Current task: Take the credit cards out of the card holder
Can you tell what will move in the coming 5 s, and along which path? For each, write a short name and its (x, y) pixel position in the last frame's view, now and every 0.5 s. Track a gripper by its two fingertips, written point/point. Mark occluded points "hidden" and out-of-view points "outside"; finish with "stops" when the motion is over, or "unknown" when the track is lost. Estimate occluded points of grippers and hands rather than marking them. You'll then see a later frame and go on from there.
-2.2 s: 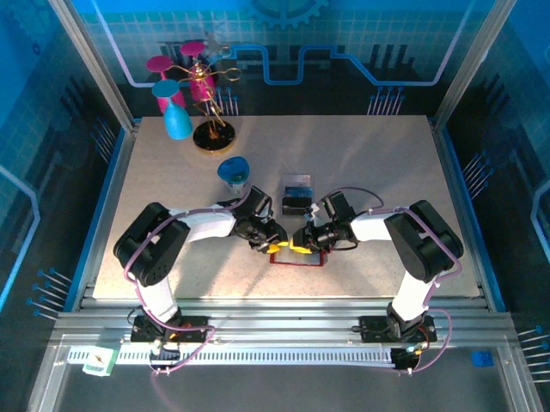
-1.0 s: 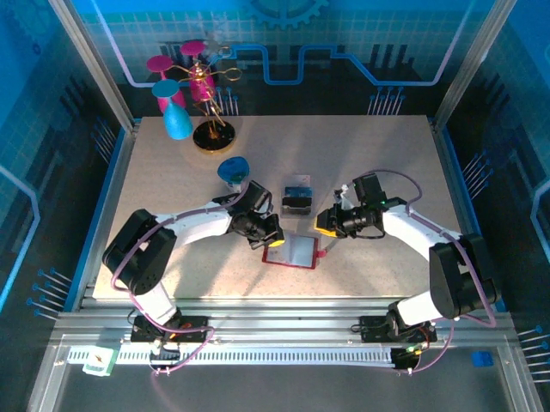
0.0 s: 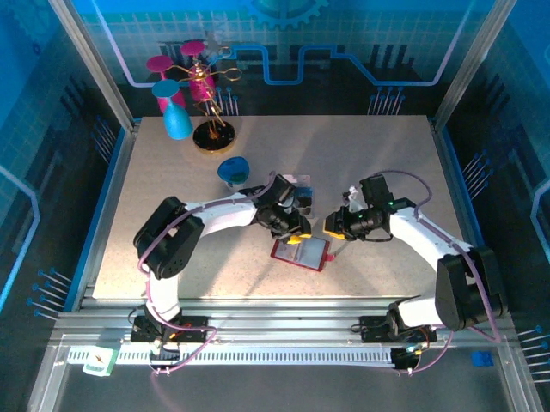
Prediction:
red card holder: (300, 251) (296, 250) (293, 248) stops
pale pink credit card: (288, 248) (284, 247) (281, 246) stops
robot's left gripper: (302, 240)/(309, 237) (315, 249)/(328, 243) (294, 231)/(307, 224) (274, 237)/(285, 231) (269, 240)/(274, 236) (272, 240)/(274, 238) (268, 246)/(270, 245) (269, 246)/(270, 245) (268, 246)/(271, 244) (264, 245)/(273, 240) (267, 246)/(268, 245)
robot's right gripper: (324, 229)/(330, 232) (338, 238)/(346, 243) (328, 254)/(332, 256) (322, 241)/(324, 242) (319, 229)/(326, 231) (294, 234)/(299, 236) (281, 244)/(286, 247) (280, 246)/(285, 248) (282, 246)/(288, 248) (284, 246)/(290, 248) (280, 241)/(285, 243)

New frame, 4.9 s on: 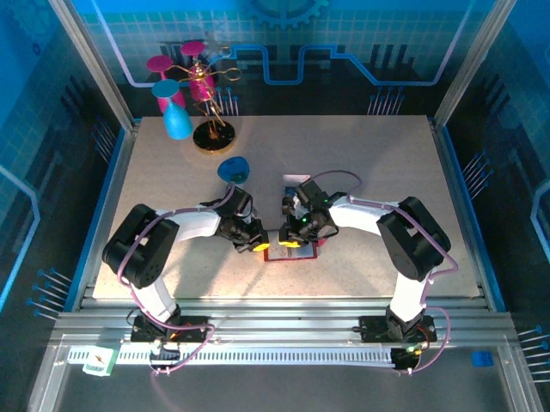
pale pink credit card: (278, 244) (278, 244) (279, 244) (281, 244) (282, 244) (283, 244) (283, 244) (284, 244) (285, 243) (297, 241) (306, 225)
robot's right gripper: (281, 243)/(286, 244) (281, 242)/(286, 244) (283, 243)/(288, 245) (287, 244)/(292, 245) (289, 238)/(295, 240) (289, 239)/(294, 241) (290, 243)/(295, 244) (290, 243)/(292, 244) (291, 241)/(291, 241) (303, 239)/(304, 239) (310, 223)/(310, 223)

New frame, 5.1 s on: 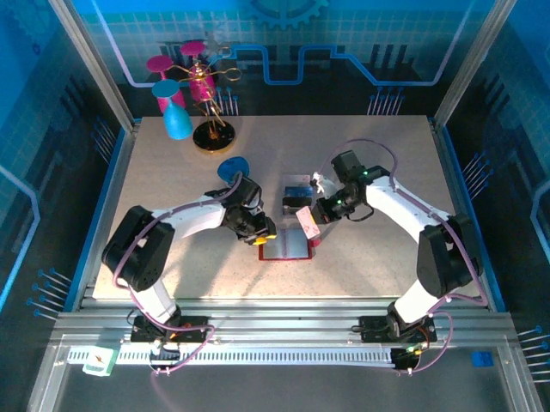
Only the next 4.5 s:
pale pink credit card: (308, 222) (308, 190) (304, 182) (298, 179) stops
robot's left gripper: (266, 240)/(274, 237) (254, 238)/(263, 234) (247, 239)/(256, 234) (240, 242)/(249, 236) (215, 239)/(240, 226) (181, 214)/(209, 206) (178, 200)/(208, 200) (177, 196)/(206, 195) stops
robot's right gripper: (313, 221)/(313, 221) (314, 190)/(314, 190) (304, 167)/(304, 167) (301, 180)/(302, 176) (307, 182)/(314, 157) (348, 193)/(372, 177) (356, 202)/(385, 195) (353, 197)/(381, 191) stops

